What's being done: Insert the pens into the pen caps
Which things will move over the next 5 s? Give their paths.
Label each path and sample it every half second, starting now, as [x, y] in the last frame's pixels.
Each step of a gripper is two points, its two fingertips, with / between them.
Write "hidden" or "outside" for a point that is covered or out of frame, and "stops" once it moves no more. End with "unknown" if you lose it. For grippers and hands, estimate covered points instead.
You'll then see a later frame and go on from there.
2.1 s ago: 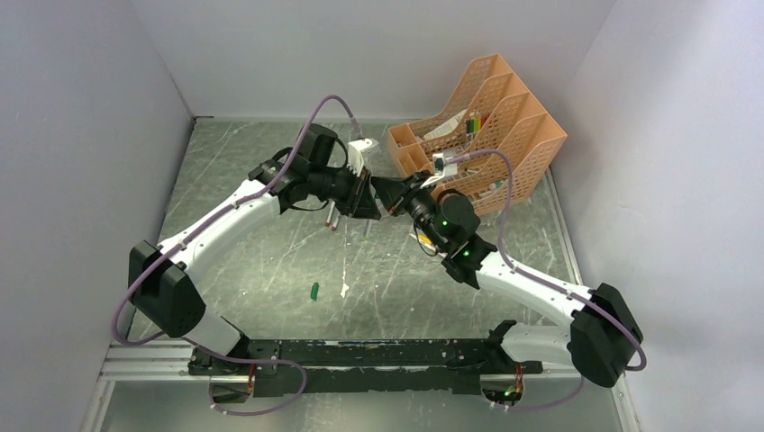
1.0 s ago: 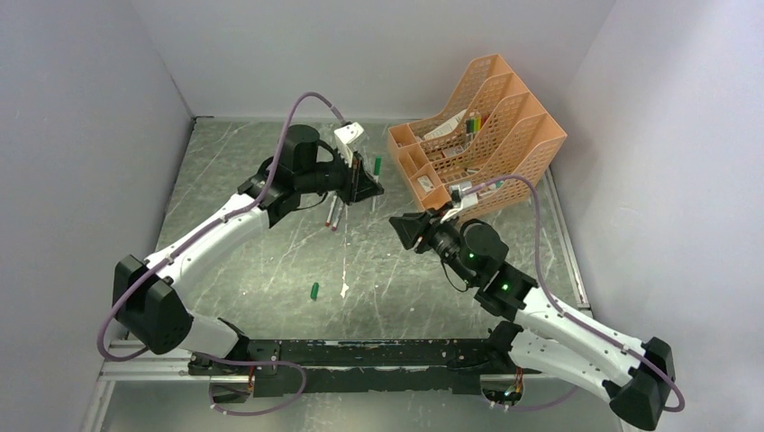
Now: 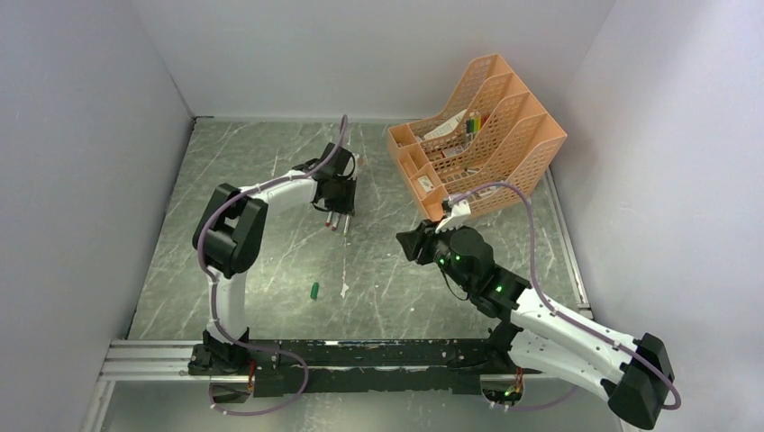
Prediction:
white pen with yellow end: hidden hidden [426, 246] [426, 246] hidden [417, 260] [399, 241] [376, 215] [369, 209] [368, 207] [367, 198]
robot's left gripper: [352, 214]/[354, 214] [348, 212]/[352, 213] [352, 198]/[357, 199] [353, 186]/[359, 187] [352, 186]/[358, 187] [352, 186]/[357, 188] [358, 191]/[360, 191] [364, 187]/[364, 191] [374, 197]/[374, 200] [377, 195]/[377, 195] [378, 189]/[378, 189]
robot's right gripper: [398, 233]/[409, 231] [401, 233]/[411, 231] [412, 235]/[427, 234] [423, 247]/[446, 245] [420, 248]/[438, 245] [417, 253]/[419, 253] [391, 234]/[393, 233] [374, 213]/[375, 212] [366, 211]/[367, 210] stops

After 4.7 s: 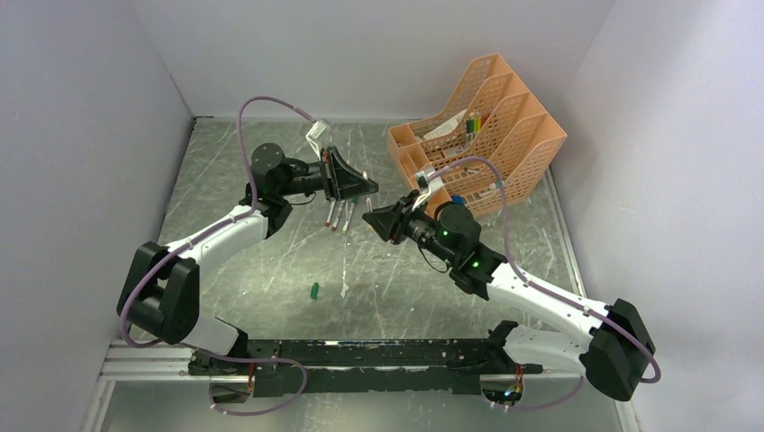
white pen with yellow end: [368, 200] [366, 196] [364, 192] [365, 191] [359, 185] [353, 187] [348, 192] stops
robot's left gripper: [378, 188]/[378, 188] [376, 187]/[377, 190] [379, 188]/[379, 189] [378, 187]/[378, 188] [371, 176]/[372, 177] [362, 183]/[363, 184] [358, 187]/[359, 188] stops
robot's right gripper: [364, 214]/[369, 211] [365, 210]/[367, 210] [361, 204]/[362, 203] [362, 203]/[363, 203] [372, 211]/[390, 204] [406, 235]/[427, 235] [405, 231]/[425, 230] [402, 238]/[420, 238] [408, 240]/[424, 241] [419, 239]/[437, 244] [423, 244]/[434, 247]

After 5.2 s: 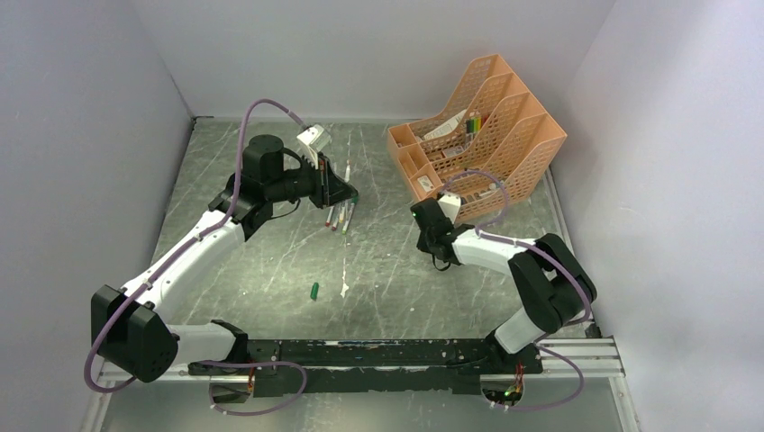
white pen with yellow end: [346, 193] [353, 198] [378, 216] [392, 224] [396, 223] [400, 222] [401, 220] [401, 214] [397, 214] stops
robot's left gripper: [354, 190]/[356, 191] [361, 196]/[362, 197] [390, 213]/[390, 214] [406, 227]/[406, 228] [410, 232]/[410, 233] [413, 226]/[413, 226] [414, 222]/[414, 223] [414, 211]/[415, 212] [410, 205]/[411, 207] [407, 213]/[408, 215] [408, 213]/[409, 215]
robot's right gripper: [425, 242]/[427, 243] [419, 217]/[420, 217] [414, 181]/[415, 181] [410, 174]/[412, 174] [409, 173]/[410, 172] [411, 173]/[412, 173] [409, 180]/[410, 179] [409, 181]/[410, 181] [405, 179]/[416, 175] [401, 175]/[409, 173] [404, 178]/[406, 177]

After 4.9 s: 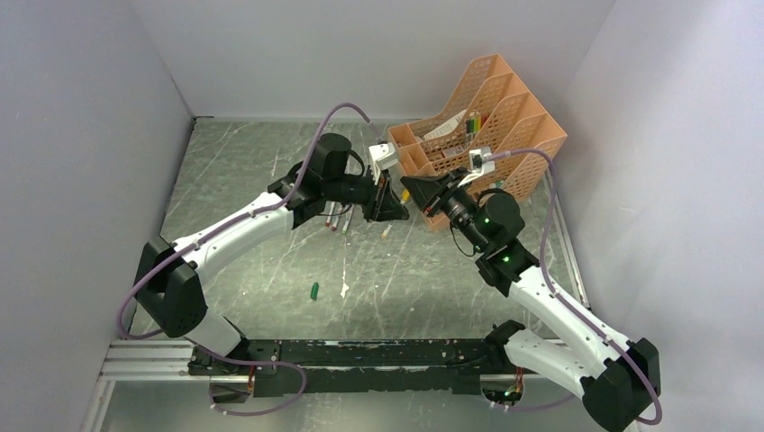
white pen with yellow end: [394, 217] [395, 217] [396, 217] [393, 216] [389, 217] [384, 220] [379, 222] [367, 223] [355, 223] stops
robot's left gripper: [408, 213]/[409, 215] [409, 211]/[410, 213] [410, 212]/[410, 214] [405, 211]/[406, 212] [403, 214]/[404, 216] [396, 217]/[397, 219] [393, 215]/[394, 217] [371, 218]/[373, 218] [362, 217]/[364, 218] [358, 215]/[363, 216] [357, 207]/[364, 208]
robot's right gripper: [404, 178]/[406, 177] [407, 179]/[409, 178] [408, 181]/[410, 181] [402, 180]/[405, 180] [402, 181]/[405, 181] [411, 184]/[420, 184] [429, 192]/[444, 195] [432, 204]/[447, 207] [433, 207]/[448, 210] stops

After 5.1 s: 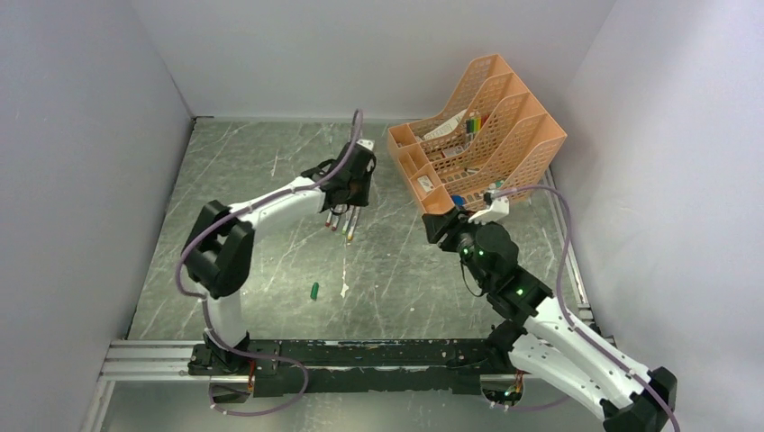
robot's left gripper: [358, 196]/[365, 197] [314, 182]/[324, 182] [296, 188]/[296, 188] [250, 169]/[255, 167] [241, 199]/[248, 195] [273, 211]/[283, 205] [286, 213]/[300, 208] [303, 218]/[315, 215] [287, 221]/[304, 218] [265, 218]/[283, 211] [229, 240]/[245, 223]
robot's right gripper: [426, 214]/[441, 217] [381, 252]/[401, 251] [402, 235]/[404, 235] [452, 212]/[465, 216] [479, 217]/[498, 226] [493, 226]/[495, 227] [513, 236]/[515, 240] [472, 223]/[477, 228] [363, 227]/[386, 229] [356, 233]/[386, 230] [345, 268]/[371, 258]

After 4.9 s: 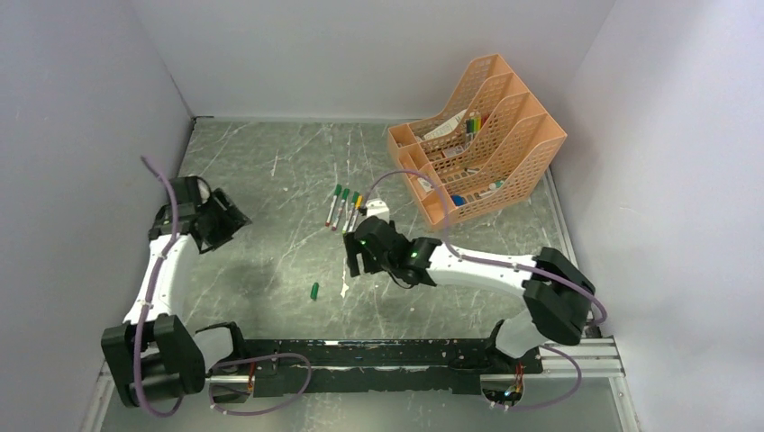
green pen cap: [314, 290] [314, 290] hidden hidden hidden hidden hidden [438, 216] hidden [438, 216] [438, 216]
robot's left gripper: [233, 236]/[250, 221] [230, 248]/[244, 229] [229, 251]/[243, 233] [230, 252]/[244, 234] [250, 243]/[264, 230] [282, 241]/[299, 232] [314, 243]/[334, 239] [313, 229]/[333, 228] [344, 217]/[355, 219] [352, 202]/[365, 207] [348, 208]/[360, 213]
robot's right gripper: [348, 262]/[375, 254] [318, 292]/[337, 280] [304, 301]/[321, 289] [317, 287]/[320, 285] [382, 211]/[385, 211] [419, 187]/[422, 187] [432, 194]/[444, 195] [426, 198]/[442, 200] [425, 229]/[441, 230] [438, 236]/[455, 237] [442, 239]/[459, 240]

